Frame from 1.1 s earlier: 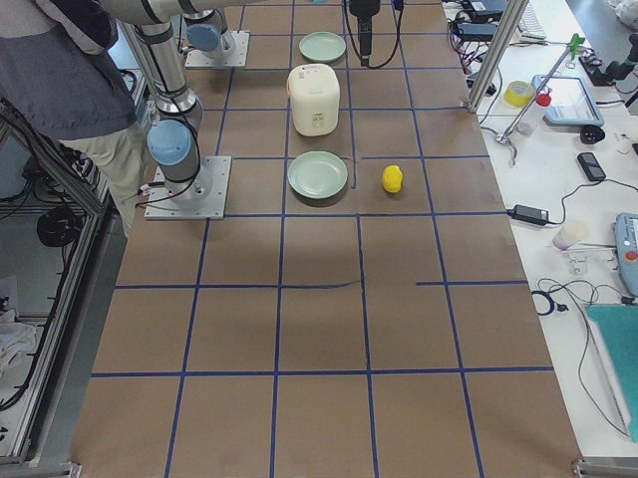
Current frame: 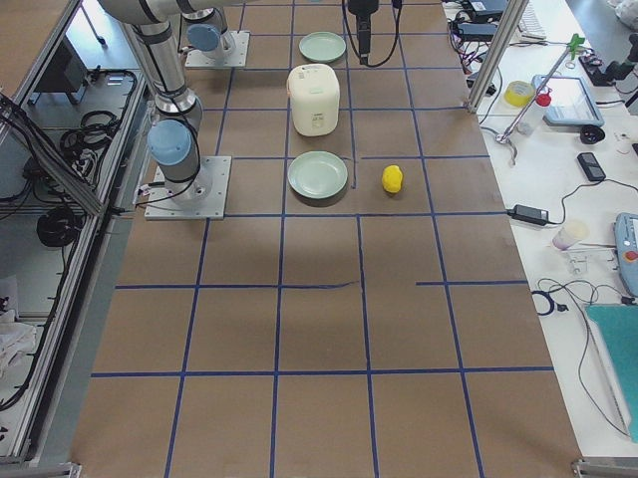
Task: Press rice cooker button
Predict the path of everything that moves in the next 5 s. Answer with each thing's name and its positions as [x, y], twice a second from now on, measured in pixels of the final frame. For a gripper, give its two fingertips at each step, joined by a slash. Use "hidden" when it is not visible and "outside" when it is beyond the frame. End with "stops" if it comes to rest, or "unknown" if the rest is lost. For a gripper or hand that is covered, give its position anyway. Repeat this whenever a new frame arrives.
black robot gripper: [362, 65]/[366, 65] [361, 65]/[365, 65] [361, 65]/[365, 65] [359, 66]/[363, 66] [353, 66]/[357, 66] [347, 67]/[351, 67] [335, 71]/[339, 71] [318, 77]/[322, 77] [314, 82]/[317, 82] stops

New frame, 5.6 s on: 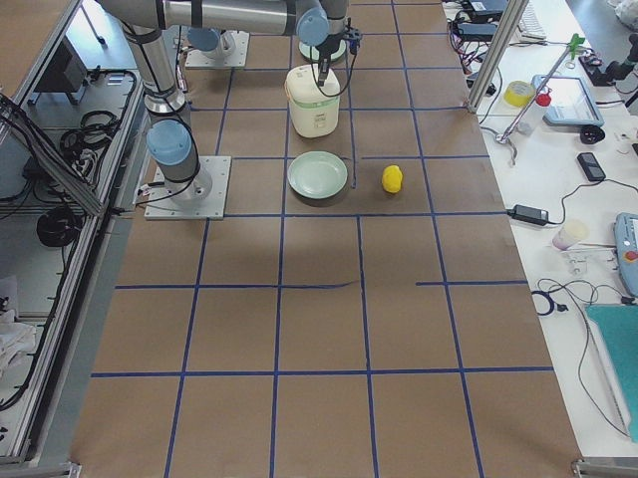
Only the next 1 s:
white rice cooker: [313, 101] [312, 93] [312, 86]
black robot gripper: [319, 86]/[323, 86] [335, 74]/[339, 74] [349, 63]/[353, 63]

